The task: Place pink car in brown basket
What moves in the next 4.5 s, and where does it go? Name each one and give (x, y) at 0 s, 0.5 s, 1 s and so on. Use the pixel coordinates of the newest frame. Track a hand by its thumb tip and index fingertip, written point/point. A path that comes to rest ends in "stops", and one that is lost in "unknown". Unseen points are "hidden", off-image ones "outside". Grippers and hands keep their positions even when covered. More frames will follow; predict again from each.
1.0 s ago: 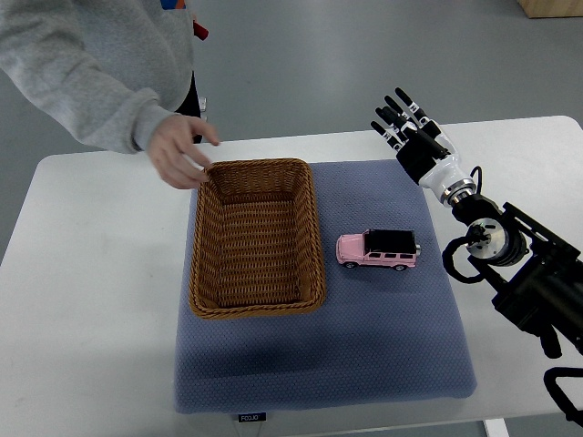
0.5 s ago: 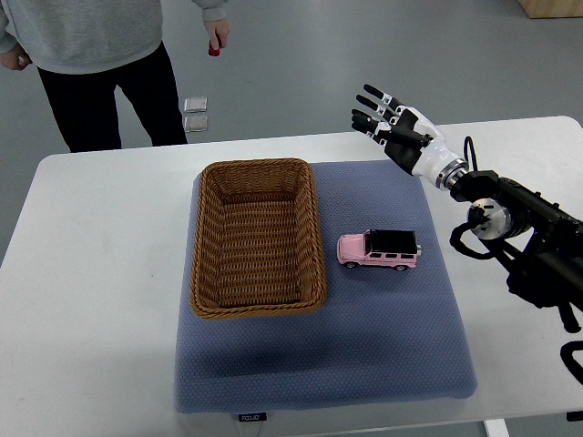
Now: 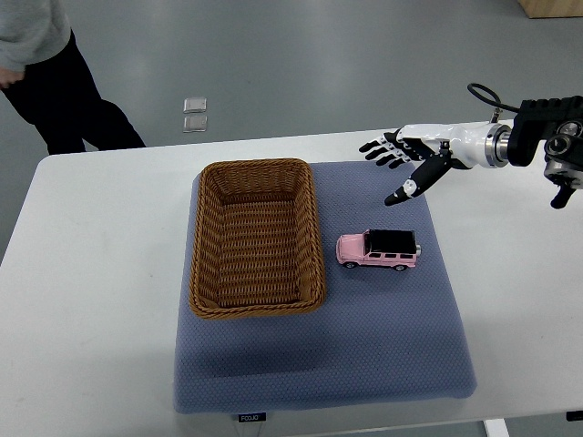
pink toy car with black roof: (378, 249) (378, 249) (378, 249) (378, 251) (382, 238) (373, 193) (302, 188) (259, 218) (248, 234) (251, 236)
black and white robot hand: (386, 202)/(360, 149) (395, 250)/(369, 198) (394, 264)/(366, 222) (391, 267)/(368, 231) (392, 252)/(376, 216) (385, 206)/(369, 169) (314, 199)/(299, 164) (271, 230)/(255, 194) (270, 222)/(248, 174) (296, 170)/(281, 110)

